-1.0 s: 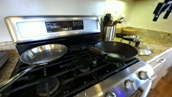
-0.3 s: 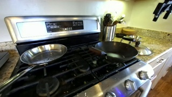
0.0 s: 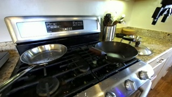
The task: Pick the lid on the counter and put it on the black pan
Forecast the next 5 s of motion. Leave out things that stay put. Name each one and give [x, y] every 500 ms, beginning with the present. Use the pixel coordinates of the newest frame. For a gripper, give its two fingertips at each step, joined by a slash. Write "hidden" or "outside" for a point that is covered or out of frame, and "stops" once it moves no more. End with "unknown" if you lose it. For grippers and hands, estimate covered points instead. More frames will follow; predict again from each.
silver lid with dark knob: [139, 49] [139, 49] [139, 49] [139, 49] [139, 49] [139, 49] [139, 49] [139, 49] [140, 45] [142, 36] [139, 30]
gripper: [162, 22]/[153, 24] [158, 28]/[151, 30] [155, 31]/[148, 33] [150, 35]/[144, 38] [143, 39]/[137, 42] [142, 41]/[136, 44] [140, 43]/[137, 45] [139, 44]/[137, 45] [141, 40]/[138, 41] [145, 30]/[142, 32] [143, 24]/[141, 25]

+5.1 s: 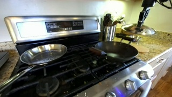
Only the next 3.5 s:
silver lid with dark knob: [139, 29] [132, 33] [125, 36] [124, 43] [122, 47] [119, 49] [118, 49] [117, 49]
gripper: [142, 23]/[140, 25] [132, 23]/[132, 24] [125, 28]/[126, 30] [124, 36]/[126, 38] [120, 39]/[123, 41] [118, 41]/[120, 43] [116, 41]/[118, 43] [115, 40]/[118, 43]

